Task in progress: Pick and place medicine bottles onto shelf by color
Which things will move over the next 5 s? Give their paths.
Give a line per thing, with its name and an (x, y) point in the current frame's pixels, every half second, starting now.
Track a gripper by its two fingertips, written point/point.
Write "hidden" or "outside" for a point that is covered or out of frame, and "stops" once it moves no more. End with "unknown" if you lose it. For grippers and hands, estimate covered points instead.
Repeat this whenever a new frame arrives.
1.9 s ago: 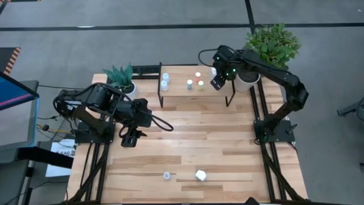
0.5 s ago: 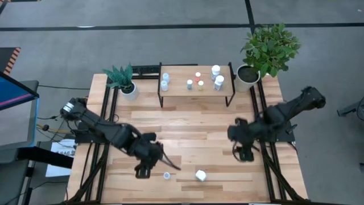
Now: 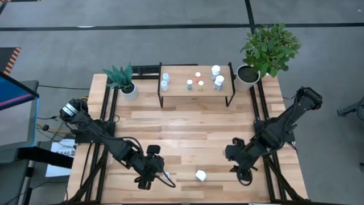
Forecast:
small light blue bottle: (167, 176) hidden hidden hidden hidden hidden (173, 83) (174, 83) (175, 85) (176, 85) hidden
robot's left gripper: (161, 168)/(159, 176) (166, 171)/(162, 182) (170, 170)/(166, 180) (169, 172)/(168, 176) (177, 129)/(177, 134) (171, 81)/(173, 85) (173, 79)/(175, 82) (173, 80)/(175, 85) (174, 78)/(177, 85) (174, 71)/(177, 78) (181, 84)/(180, 92)
robot's right gripper: (230, 172)/(229, 161) (229, 172)/(229, 161) (229, 171)/(229, 160) (229, 171)/(229, 159) (228, 170)/(228, 158) (226, 168)/(226, 156) (224, 164)/(224, 153) stops

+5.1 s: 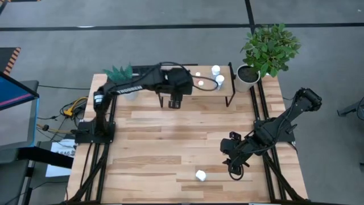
robot's left gripper: (182, 86)/(181, 93) (181, 86)/(181, 89) (176, 83)/(175, 86) (180, 94)/(180, 97) (176, 113)/(175, 117) (156, 106)/(155, 110) (145, 100)/(144, 104) stops
robot's right gripper: (223, 164)/(224, 153) (223, 164)/(224, 153) (223, 164)/(224, 153) (225, 169)/(225, 158) (221, 179)/(221, 168) (203, 188)/(207, 178) (199, 183)/(204, 174) (198, 177)/(203, 168) stops

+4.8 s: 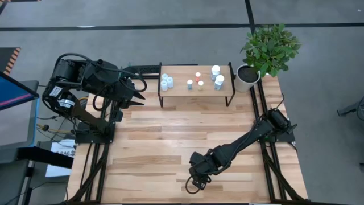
square white bottle: hidden hidden hidden (203, 177) hidden hidden (216, 80) stops
robot's right gripper: (198, 178)/(203, 168) (197, 180)/(202, 171) (198, 182)/(203, 174) (199, 180)/(202, 174) (205, 145)/(209, 139) (210, 98)/(216, 94) (212, 89)/(218, 85) (211, 83)/(217, 79) (209, 82)/(216, 78) (207, 78)/(214, 73) (204, 85)/(210, 78)

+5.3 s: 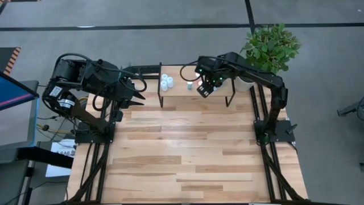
robot's left gripper: (145, 100)/(144, 104) (145, 100)/(144, 104) (150, 102)/(149, 106) (149, 102)/(148, 106) (127, 105)/(126, 109) (139, 116)/(138, 120) (135, 109)/(136, 112) (132, 112)/(132, 115) (138, 122)/(138, 122) (142, 122)/(142, 122) (143, 118)/(143, 118)
robot's right gripper: (207, 88)/(214, 82) (209, 91)/(213, 87) (214, 86)/(217, 83) (213, 92)/(217, 89) (218, 114)/(218, 109) (217, 132)/(216, 128) (217, 131)/(216, 127) (215, 124)/(215, 121) (214, 123)/(213, 119) (212, 126)/(212, 122) (223, 123)/(223, 119)

